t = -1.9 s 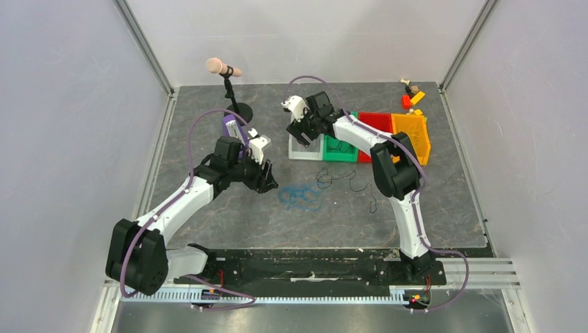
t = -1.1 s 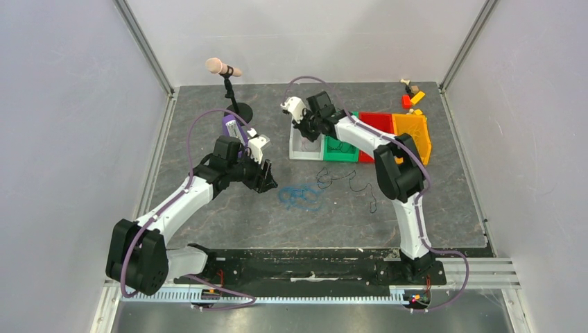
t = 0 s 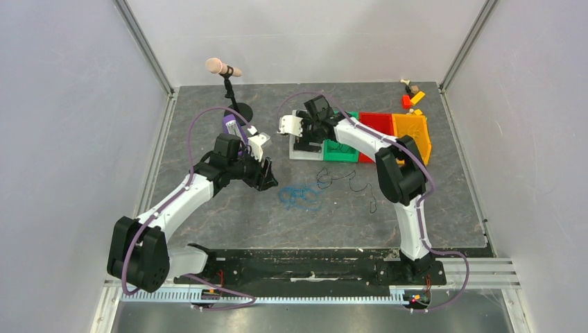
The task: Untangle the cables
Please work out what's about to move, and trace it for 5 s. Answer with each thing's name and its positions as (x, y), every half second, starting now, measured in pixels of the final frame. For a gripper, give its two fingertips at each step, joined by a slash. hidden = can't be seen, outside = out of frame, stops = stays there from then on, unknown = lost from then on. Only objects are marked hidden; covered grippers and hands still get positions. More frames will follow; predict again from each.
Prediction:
thin blue cable: (296, 196) (296, 196) (296, 196) (296, 196) (296, 196) (296, 196) (296, 196) (296, 196) (296, 196) (290, 193) (279, 192)
thin blue cable: (302, 198) (302, 198) (302, 198) (302, 198) (302, 198) (302, 198) (302, 198) (302, 198) (302, 198) (296, 192) (285, 188)
thin black cable: (346, 185) (346, 185) (346, 185) (346, 185) (346, 185) (346, 185) (346, 185) (346, 185) (346, 185) (359, 164) (385, 145)
thin pale pink cable: hidden hidden (308, 137) (325, 106) (364, 121) (373, 138) (373, 141) (373, 141) hidden (373, 141) (373, 141)
robot's left gripper: (268, 176)/(277, 183) (267, 176)/(277, 182) (267, 175)/(276, 182) (266, 175)/(276, 182) (267, 174)/(276, 181) (267, 175)/(276, 181) (272, 177)/(282, 186) (290, 183)/(298, 198) (291, 184)/(298, 198) (289, 186)/(291, 189) (271, 187)/(271, 187)
robot's right gripper: (309, 147)/(311, 125) (308, 140)/(308, 131) (307, 131)/(307, 131) (335, 80)/(335, 80) (374, 69)/(375, 68) (375, 120)/(375, 119) (366, 141)/(372, 135) (358, 142)/(374, 122) (336, 188)/(340, 169) (340, 174)/(340, 174) (385, 124)/(385, 124)

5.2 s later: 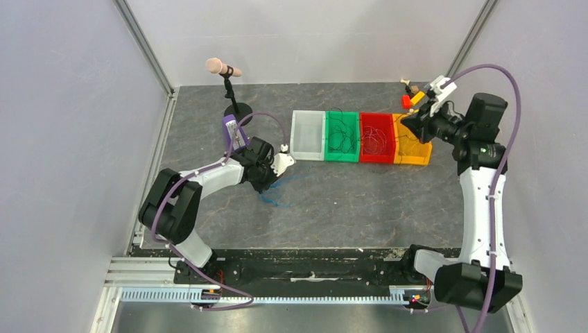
thin blue cable: (272, 193) (269, 198) (270, 201) (274, 198) (287, 179) (299, 158) (303, 135) (301, 120) (297, 120) (276, 180) (294, 150)
thin blue cable: (278, 189) (277, 198) (278, 201) (282, 199) (294, 182) (303, 163) (304, 144) (302, 131) (299, 128) (303, 180) (303, 185)
thin black cable: (402, 140) (414, 138) (408, 145) (404, 154) (401, 158) stops
robot's left gripper: (267, 188)/(267, 188) (261, 189)/(261, 189) (266, 173)/(269, 191) (270, 190)/(267, 208) (274, 195)/(274, 195) (308, 125)/(308, 125) (307, 96)/(307, 96) (305, 66)/(305, 66) (303, 87)/(303, 87) (281, 170)/(281, 170) (299, 114)/(299, 114)
robot's right gripper: (401, 120)/(402, 119) (425, 103)/(426, 103) (405, 122)/(406, 122) (400, 127)/(401, 126) (399, 128)/(400, 128) (396, 134)/(396, 134) stops

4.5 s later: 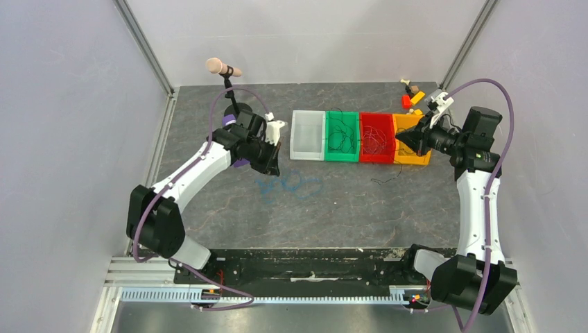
thin blue cable: (274, 186) (295, 147) (307, 134) stops
thin blue cable: (303, 185) (303, 185) (303, 185) (303, 185) (300, 182) (295, 176) (299, 145) (309, 100) (316, 99) (317, 95) (313, 91)
robot's left gripper: (279, 173)/(279, 173) (302, 112)/(302, 112) (306, 112)/(318, 117) (288, 142)/(292, 159) (295, 178)/(293, 193) (294, 188)/(294, 188) (309, 131)/(309, 131) (318, 71)/(318, 71) (320, 63)/(320, 63) (316, 64)/(316, 64) (312, 55)/(312, 55)

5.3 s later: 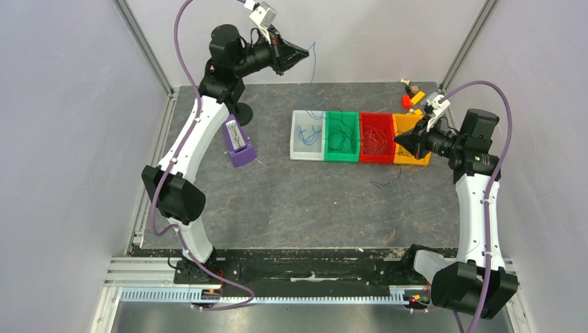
thin blue cable: (311, 88) (302, 82) (310, 108) (311, 127) (311, 134) stops
thin black cable: (397, 164) (397, 164) (397, 164) (397, 165) (395, 164) (373, 162) (340, 165) (332, 174) (330, 174) (328, 167) (323, 167)
robot's left gripper: (308, 52)/(308, 52) (307, 45)/(307, 45) (310, 72)/(310, 72) (313, 122)/(313, 122) (303, 139)/(304, 139) (297, 124)/(308, 134) (299, 163)/(306, 175) (305, 158)/(311, 173) (331, 162)/(337, 180) (324, 159)/(324, 159) (332, 151)/(332, 151)
robot's right gripper: (394, 138)/(395, 137) (394, 138)/(395, 138) (394, 139)/(394, 139) (393, 139)/(394, 139) (393, 140)/(394, 139) (373, 135)/(374, 135) (340, 137)/(340, 136) (333, 145)/(333, 145) (324, 149)/(324, 149) (345, 133)/(345, 133) (330, 170)/(330, 169)

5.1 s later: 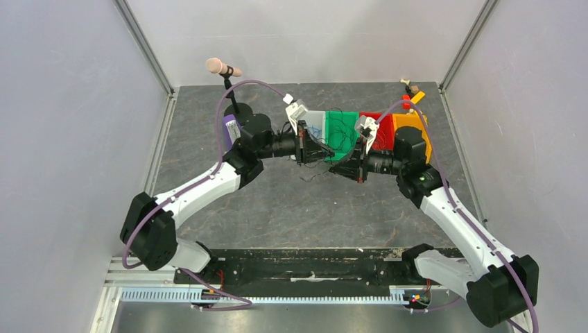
thin black cable: (322, 167) (323, 161) (323, 166) (323, 177) (323, 175) (341, 140) stops
robot's left gripper: (334, 152)/(334, 152) (327, 149)/(327, 149) (325, 156)/(325, 156) (330, 164)/(330, 164) (329, 165)/(329, 165) (303, 156)/(308, 170) (287, 151)/(296, 164) (285, 154)/(295, 165) (280, 151)/(291, 162) stops
robot's right gripper: (329, 169)/(329, 169) (344, 159)/(351, 145) (335, 158)/(339, 145) (322, 161)/(324, 153) (323, 159)/(323, 158) (338, 139)/(338, 139) (348, 135)/(348, 135) (338, 121)/(339, 120) (333, 139)/(334, 139) (332, 143)/(333, 142) (329, 129)/(339, 124)

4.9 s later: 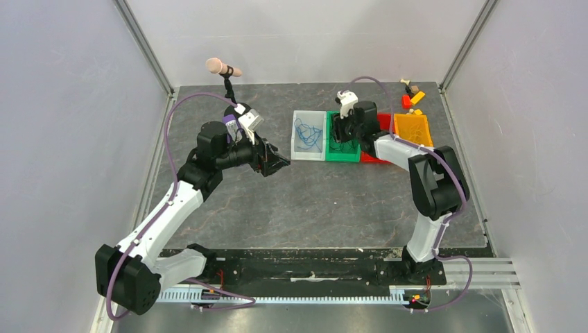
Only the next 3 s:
robot's left gripper: (279, 150)/(290, 161) (276, 151)/(288, 162) (269, 150)/(282, 160) (269, 150)/(282, 161) (269, 153)/(282, 163) (270, 153)/(283, 164) (266, 145)/(281, 153)
robot's right gripper: (330, 133)/(338, 129) (327, 127)/(344, 118) (339, 135)/(349, 126) (344, 154)/(351, 147) (342, 143)/(343, 143) (337, 144)/(342, 141) (339, 131)/(358, 115)

